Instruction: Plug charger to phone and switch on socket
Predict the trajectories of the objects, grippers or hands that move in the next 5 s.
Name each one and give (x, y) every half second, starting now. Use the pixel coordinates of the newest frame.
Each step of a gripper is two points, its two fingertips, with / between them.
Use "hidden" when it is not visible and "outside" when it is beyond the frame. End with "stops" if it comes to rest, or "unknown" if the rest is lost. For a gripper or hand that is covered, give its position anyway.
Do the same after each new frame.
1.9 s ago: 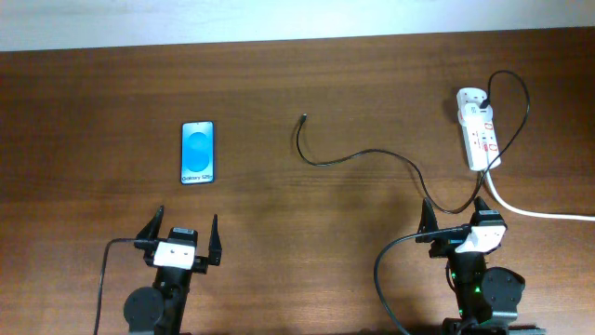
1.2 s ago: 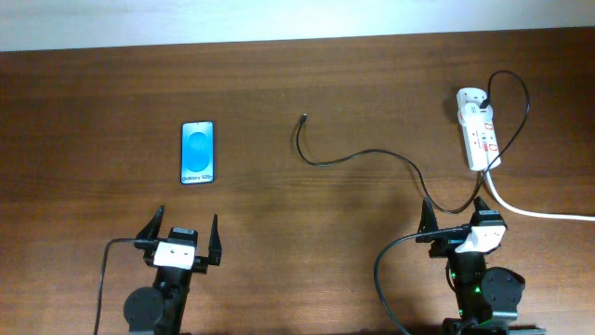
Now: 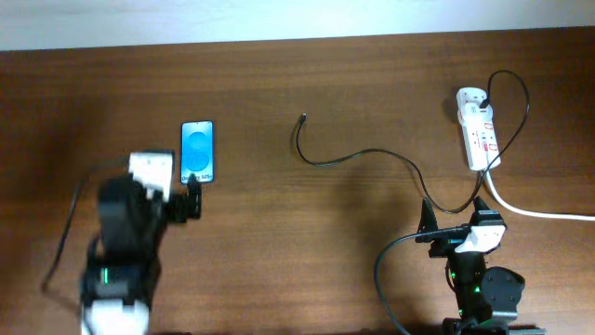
blue-screen phone: (197, 152) (197, 152) (197, 152) (197, 152) (198, 152) (225, 137) (251, 123) (246, 128) (238, 130) (254, 123) (277, 115)
robot's left gripper: (139, 177)/(192, 180) (177, 147)/(221, 154) (174, 157)/(216, 157) (180, 147)/(219, 146) (183, 156)/(214, 154) (200, 138)/(232, 136) (247, 132)/(267, 108) (246, 148)/(261, 119) (227, 137)/(250, 117) (255, 134)/(280, 115) (270, 127)/(288, 101)
robot's right gripper: (426, 200)/(475, 199) (426, 200)/(475, 199) (426, 200)/(475, 199) (426, 200)/(475, 199) (426, 200)/(475, 199) (426, 200)/(475, 199) (426, 200)/(475, 199) (426, 200)/(475, 199) (423, 200)/(467, 199) (380, 219)/(396, 208) (270, 138)/(307, 131)

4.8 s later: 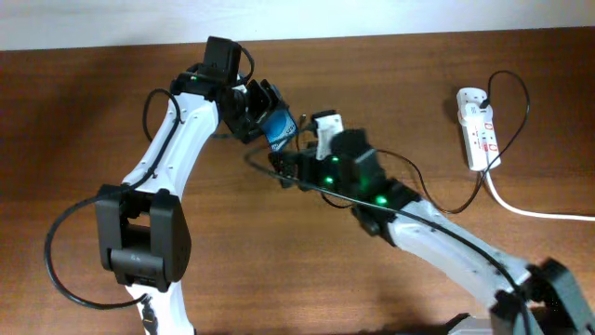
blue-screen phone: (274, 118) (281, 111) (350, 81) (326, 86) (299, 93) (271, 100) (261, 98) (235, 114) (222, 128) (211, 130) (226, 124)
robot's left gripper: (264, 129)/(285, 106) (273, 127)/(291, 101) (253, 110)/(282, 103) (278, 110)/(308, 116) (274, 106)/(282, 97) (265, 99)/(267, 83) (267, 93)/(267, 92) (228, 103)/(228, 103) (226, 125)/(226, 125) (209, 125)/(209, 125) (211, 127)/(211, 127)
robot's right gripper: (275, 155)/(311, 146) (273, 118)/(292, 116) (361, 82)/(361, 82) (341, 85)/(342, 85) (307, 91)/(308, 91) (284, 100)/(284, 100) (276, 98)/(276, 99) (286, 111)/(304, 125) (308, 134)/(340, 134) (295, 115)/(322, 112) (294, 124)/(306, 124)

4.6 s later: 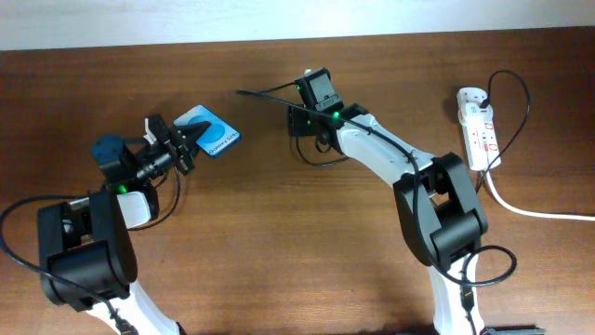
blue-screen phone: (207, 130) (233, 121) (256, 110) (266, 103) (265, 99) (264, 98) (263, 98) (263, 98) (263, 98) (265, 97) (272, 96)
black charger cable: (416, 167) (421, 173) (424, 177) (418, 178) (413, 176) stops
robot's left gripper: (210, 127)/(210, 127) (211, 128)/(211, 128) (265, 101)/(265, 101) (272, 98)/(272, 97) (269, 93)/(269, 93) stops
robot's right gripper: (292, 116)/(317, 114) (305, 124)/(305, 124) (337, 138)/(338, 138) (301, 153)/(301, 153) (299, 138)/(299, 138) (296, 133)/(296, 133) stops

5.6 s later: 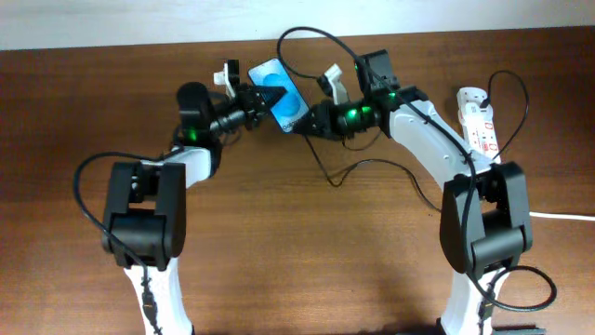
blue-screen phone: (280, 95) (290, 121) (288, 139) (284, 144) stops
robot's left gripper: (284, 92)/(284, 92) (292, 126)/(292, 126) (281, 135)/(283, 134) (225, 124)/(263, 121) (183, 186)/(238, 211) (182, 199)/(236, 225) stops
robot's right gripper: (293, 127)/(300, 129) (360, 108)/(394, 104) (362, 119)/(398, 114) (456, 118)/(502, 130) (528, 103)/(563, 127) (520, 113)/(548, 136) (467, 114)/(497, 128) (455, 113)/(486, 125) stops

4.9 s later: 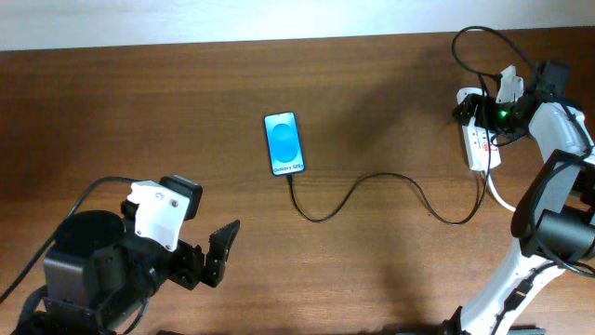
robot's right gripper: (453, 112)/(486, 123) (452, 112)/(484, 122) (461, 113)/(493, 127) (456, 112)/(488, 125) (456, 113)/(488, 126) (456, 111)/(488, 123) (453, 111)/(486, 123) (450, 114)/(483, 127) (541, 54)/(592, 74) (375, 133)/(424, 116) (391, 201)/(441, 197)

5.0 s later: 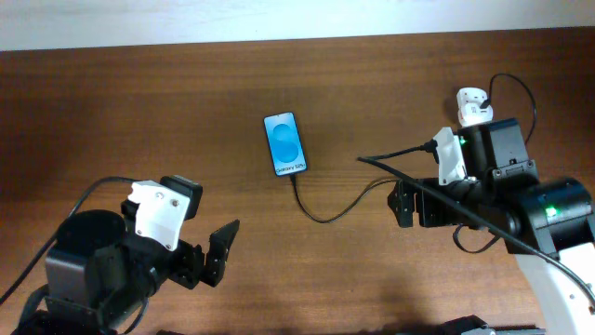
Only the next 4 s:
robot's left gripper: (181, 200)/(236, 225) (181, 200)/(236, 225) (182, 200)/(236, 225) (182, 200)/(236, 225) (132, 215)/(196, 227) (140, 210)/(190, 206) (141, 217)/(190, 210) (141, 217)/(190, 210) unknown
robot's right gripper: (391, 201)/(441, 197) (399, 169)/(452, 146) (397, 211)/(444, 194) stops

